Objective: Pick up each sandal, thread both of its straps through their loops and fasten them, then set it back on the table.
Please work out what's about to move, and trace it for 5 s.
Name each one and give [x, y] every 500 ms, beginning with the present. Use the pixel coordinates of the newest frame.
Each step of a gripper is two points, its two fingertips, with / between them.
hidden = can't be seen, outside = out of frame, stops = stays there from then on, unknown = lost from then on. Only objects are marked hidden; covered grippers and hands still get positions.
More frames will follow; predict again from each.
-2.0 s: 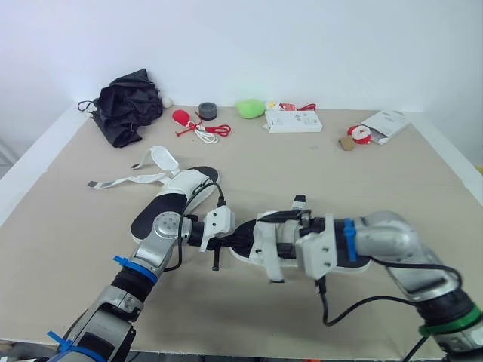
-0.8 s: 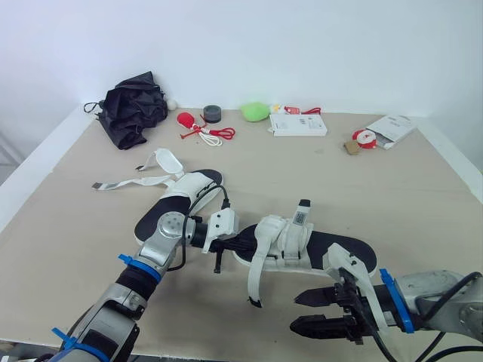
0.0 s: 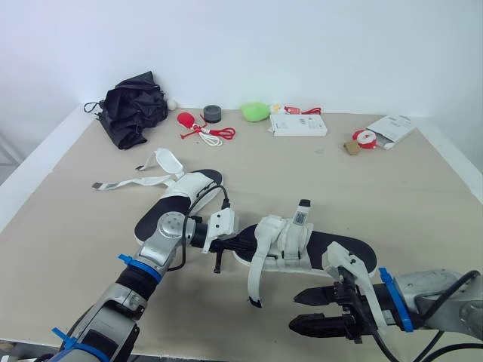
black and white sandal: [300, 247] [300, 247] [297, 247] [296, 246] [296, 243] [296, 235] [296, 230] stops
right gripper: [294, 299]/[288, 325] [294, 299]/[288, 325] [245, 284]/[238, 290] [245, 292]/[241, 294] [248, 286]/[245, 288] [263, 235]/[261, 237] [271, 213]/[270, 215] [269, 235]/[268, 238] stops

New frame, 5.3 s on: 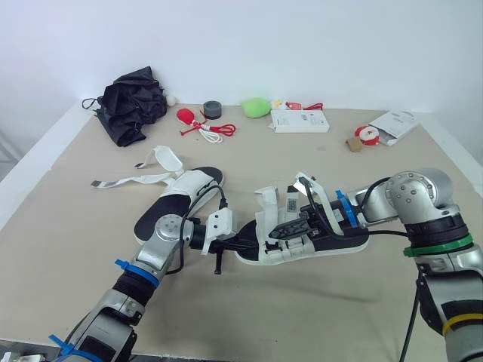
right gripper: [269, 233]/[268, 236] [266, 223]/[265, 225] [269, 231]/[267, 234] [271, 239]/[269, 242] [273, 247]/[272, 250] [266, 239]/[265, 242] [260, 232]/[258, 235] [258, 235]/[257, 238] [262, 252]/[260, 255] [269, 243]/[266, 249] [287, 244]/[282, 256]

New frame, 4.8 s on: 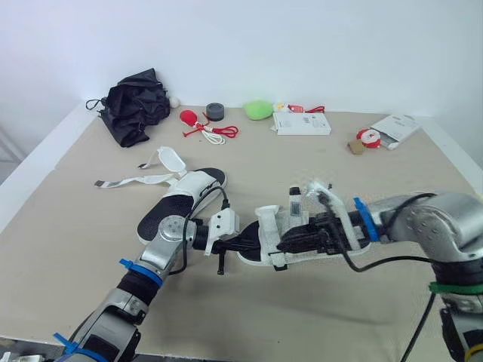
black and white sandal: [301, 235] [301, 235] [302, 235] [302, 236] [303, 236] [304, 235] [304, 235] [305, 232] [305, 228] [302, 224] [299, 220]
black and white sandal: [178, 198] [178, 198] [178, 197] [179, 197] [179, 196] [179, 195] [180, 195] [179, 193] [178, 189] [176, 187] [173, 186]
left gripper: [260, 244]/[259, 249] [260, 244]/[259, 249] [260, 244]/[259, 249] [260, 244]/[259, 248] [260, 244]/[260, 248] [261, 242]/[260, 247] [262, 241]/[261, 246] [262, 237]/[262, 242] [254, 228]/[254, 233] [230, 222]/[230, 226] [206, 217]/[206, 220]
right gripper: [281, 238]/[276, 247] [297, 253]/[291, 268] [288, 266]/[283, 278] [278, 279]/[274, 288] [268, 291]/[266, 298] [252, 233]/[251, 237] [256, 211]/[245, 224] [274, 194]/[266, 202] [293, 186]/[282, 198] [292, 204]/[284, 214] [291, 222]/[286, 229]

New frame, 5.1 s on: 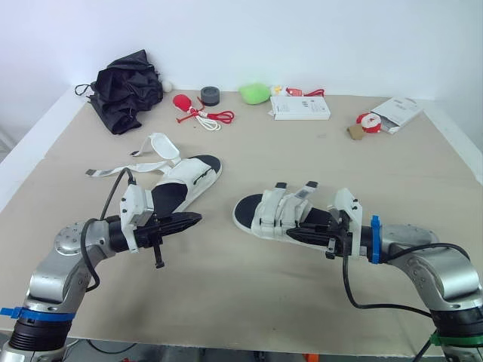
black and white sandal: [298, 219] [326, 203] [353, 186] [375, 174] stops
black and white sandal: [173, 186] [169, 186] [165, 187] [161, 187] [161, 187] [161, 187] [161, 187] [168, 189] [188, 199] [216, 214] [224, 219]
left gripper: [201, 216]/[202, 219] [204, 207]/[205, 210] [207, 198]/[208, 201] [205, 191]/[207, 195] [185, 188]/[192, 194] [165, 186]/[177, 194] [181, 183]/[198, 192] [194, 182]/[200, 186] [211, 202]/[214, 205] [231, 230]/[234, 234] [238, 238]/[241, 242]
right gripper: [291, 225]/[286, 232] [313, 203]/[309, 209] [335, 180]/[331, 186] [345, 164]/[340, 171] [305, 175]/[296, 188] [266, 186]/[251, 204] [267, 185]/[252, 203] [271, 186]/[255, 203] [275, 190]/[262, 205] [276, 202]/[272, 209] [262, 217]/[261, 222]

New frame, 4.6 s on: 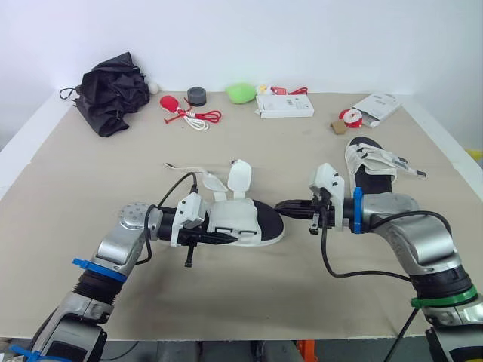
black and white sandal: [374, 175] [371, 175] [366, 179] [364, 180] [363, 180] [362, 179] [364, 179] [366, 179] [367, 179] [364, 179] [363, 179]
black and white sandal: [222, 216] [225, 219] [222, 221] [221, 222] [220, 222] [220, 222] [221, 222] [222, 222] [222, 227] [219, 229] [217, 228]
left gripper: [235, 236]/[238, 240] [239, 238]/[241, 243] [230, 232]/[237, 262] [187, 168]/[185, 178] [195, 166]/[197, 171] [204, 163]/[208, 164] [224, 187]/[227, 190] [244, 210]/[245, 216] [219, 227]/[216, 250] [181, 267]/[179, 292] [188, 260]/[187, 279]
right gripper: [276, 204]/[274, 210] [258, 220]/[258, 225] [256, 219]/[257, 224] [255, 219]/[256, 225] [254, 220]/[255, 225] [254, 220]/[254, 225] [255, 221]/[256, 226] [257, 222]/[257, 227] [257, 222]/[257, 227] [254, 223]/[254, 228] [252, 224]/[253, 229]

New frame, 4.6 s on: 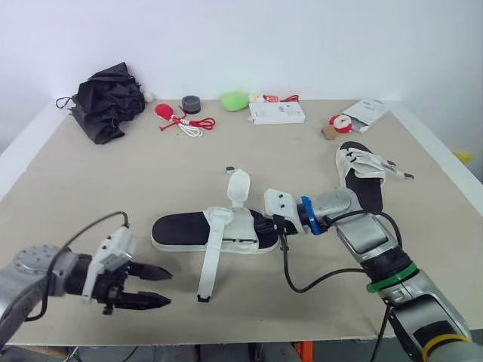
left gripper: [173, 277]/[171, 302] [191, 255]/[191, 273] [210, 234]/[210, 244] [229, 213]/[229, 215] [230, 223]/[230, 226] [231, 234]/[231, 237] [222, 231]/[225, 235] [207, 218]/[215, 225] [222, 211]/[223, 214] [228, 224]/[228, 227] [231, 235]/[231, 238]

